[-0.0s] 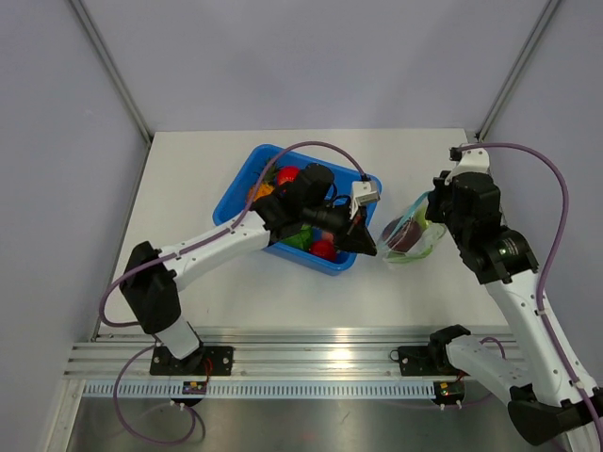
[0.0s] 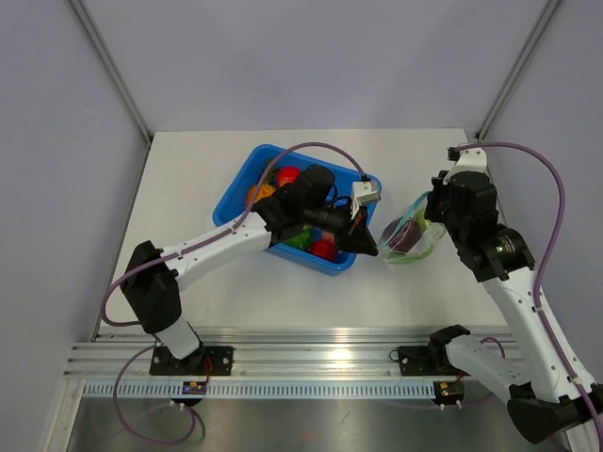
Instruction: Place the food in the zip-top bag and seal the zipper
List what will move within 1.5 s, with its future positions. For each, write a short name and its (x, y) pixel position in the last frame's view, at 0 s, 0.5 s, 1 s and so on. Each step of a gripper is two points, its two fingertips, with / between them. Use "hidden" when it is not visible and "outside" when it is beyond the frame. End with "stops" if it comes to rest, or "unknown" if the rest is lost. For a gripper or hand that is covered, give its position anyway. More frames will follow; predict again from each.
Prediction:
clear zip-top bag with vegetables: (412, 233) (404, 228) (397, 224) (396, 228)
robot's left gripper: (377, 251)/(377, 251) (367, 224)/(382, 244) (302, 180)/(329, 202) (272, 194)/(303, 210)
robot's right gripper: (432, 195)/(432, 195) (406, 190)/(442, 194) (430, 200)/(466, 215) (439, 216)/(475, 234)

